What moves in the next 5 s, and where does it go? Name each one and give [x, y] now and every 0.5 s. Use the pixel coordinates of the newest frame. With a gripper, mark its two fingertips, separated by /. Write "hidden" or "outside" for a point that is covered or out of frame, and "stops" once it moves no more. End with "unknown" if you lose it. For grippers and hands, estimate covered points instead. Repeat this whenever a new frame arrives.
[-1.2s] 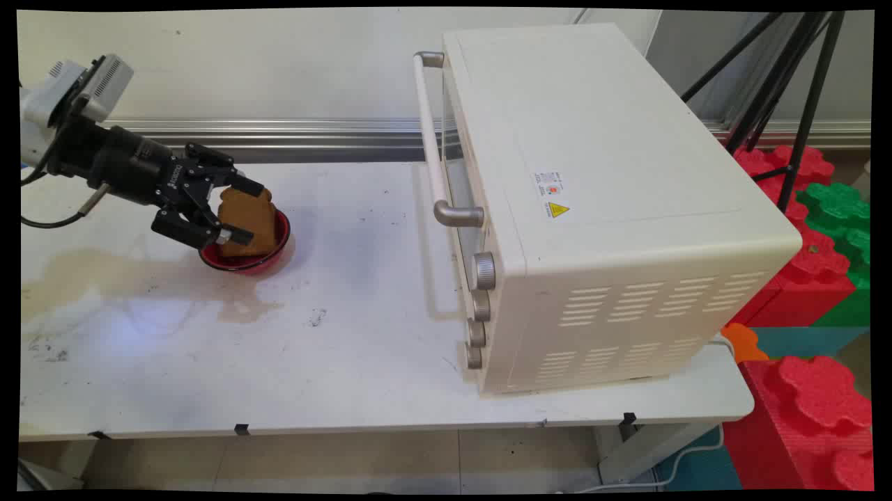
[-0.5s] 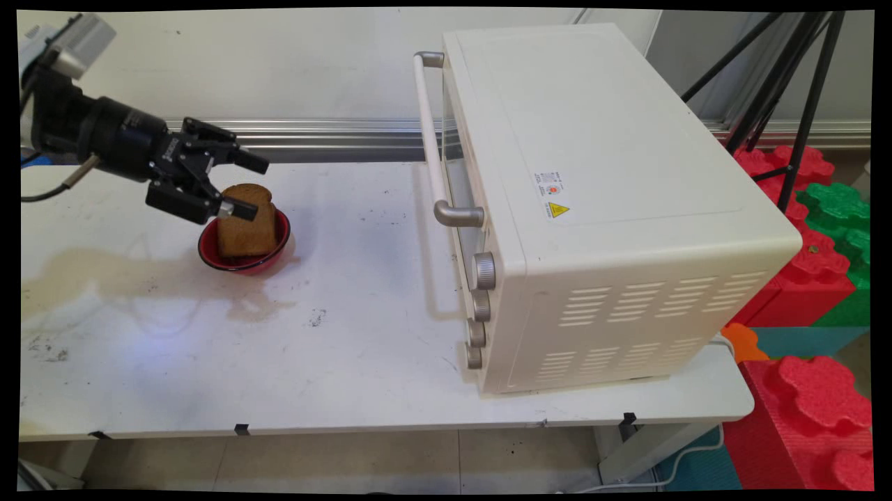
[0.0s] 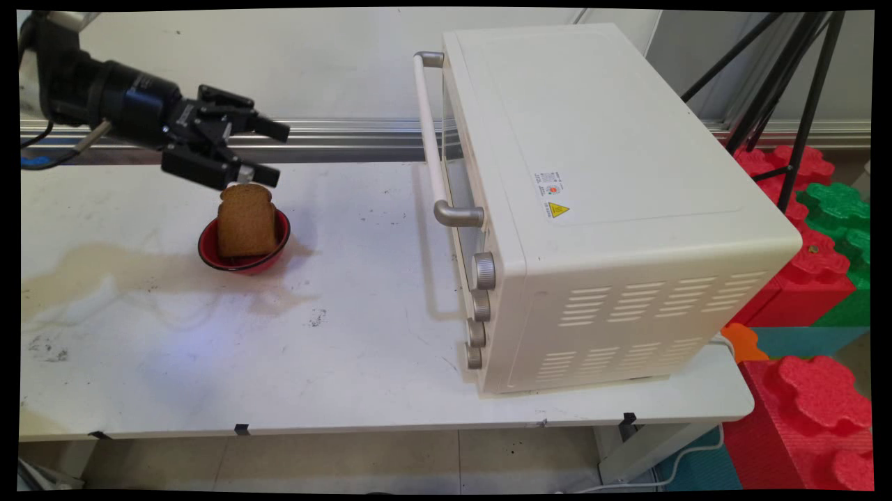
black robot gripper: [287, 134]/[277, 178] [320, 102]/[314, 146] [358, 83]/[358, 124] [392, 79]/[396, 120] [413, 84]/[419, 125] [428, 96]/[432, 124] [443, 109]/[443, 122] [451, 118]/[448, 128] [453, 126]/[449, 136] [442, 135]/[438, 144] [427, 144]/[423, 152]

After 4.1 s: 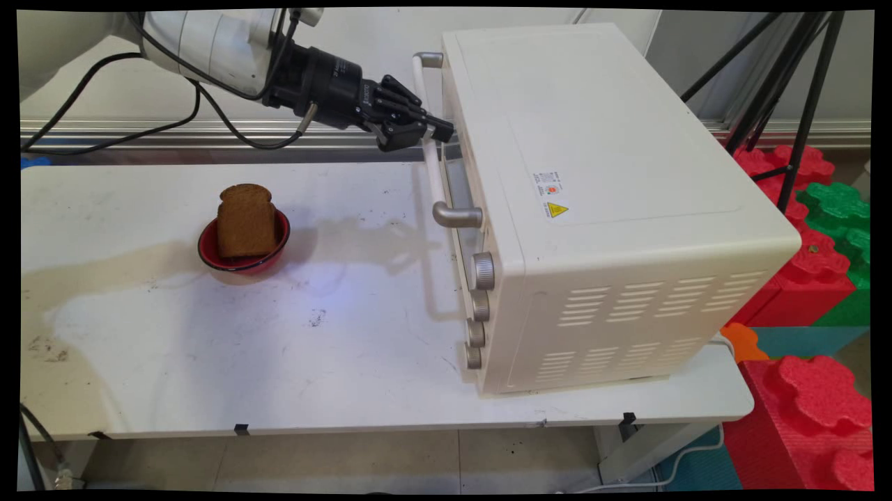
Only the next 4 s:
glass oven door with handle: [452, 193] [444, 193] [436, 193] [426, 195] [408, 204] [394, 214] [385, 225] [380, 234] [379, 240]
black robot gripper: [453, 128]/[449, 138] [438, 137]/[434, 146] [423, 146]/[419, 155] [405, 156]/[401, 165] [374, 171]/[369, 181] [346, 189]/[342, 199] [328, 209]/[324, 219] [318, 225]/[314, 234] [313, 235]/[309, 245]

